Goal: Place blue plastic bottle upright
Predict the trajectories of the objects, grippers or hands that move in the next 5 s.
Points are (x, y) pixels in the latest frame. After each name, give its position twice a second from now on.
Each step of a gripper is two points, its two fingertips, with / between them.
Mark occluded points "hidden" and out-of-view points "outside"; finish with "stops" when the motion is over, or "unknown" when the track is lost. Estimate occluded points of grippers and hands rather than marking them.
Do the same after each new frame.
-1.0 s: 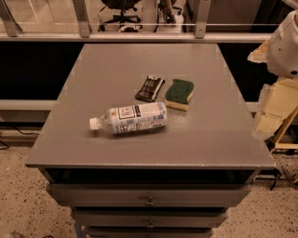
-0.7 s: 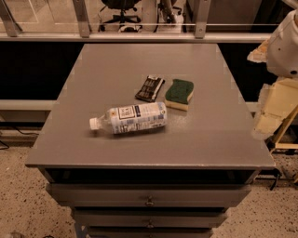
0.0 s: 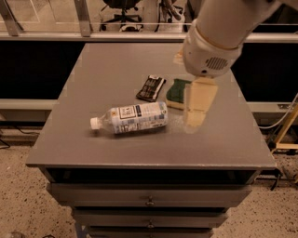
clear plastic bottle with blue and white label: (131, 119) (131, 119) (131, 119) (131, 119) (131, 119) (131, 118) (131, 116) (131, 109) (132, 91) (124, 86) (116, 83)
robot gripper: (190, 131)/(176, 62) (147, 132)/(134, 68) (116, 135)/(113, 76) (116, 138)/(113, 82) (115, 140)/(114, 88) (114, 139)/(114, 95) (114, 132)/(115, 104) (113, 121)/(114, 103) (110, 100)/(112, 82) (102, 93)/(105, 73) (93, 89)/(97, 66)

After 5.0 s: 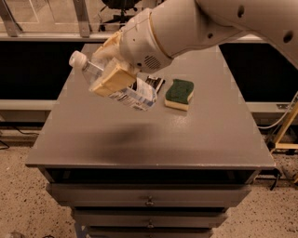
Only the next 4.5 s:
clear plastic bottle with blue and white label: (116, 83) (115, 84) (112, 89) (114, 87) (116, 85) (117, 91) (117, 97) (118, 101) stops
robot gripper: (93, 89)/(97, 66) (91, 90)/(95, 66) (91, 93)/(96, 67) (96, 88)/(104, 62) (101, 83)/(111, 58) (103, 89)/(113, 65) (104, 95)/(114, 72) (105, 99)/(116, 76) (107, 99)/(118, 75) (123, 118)/(142, 65)

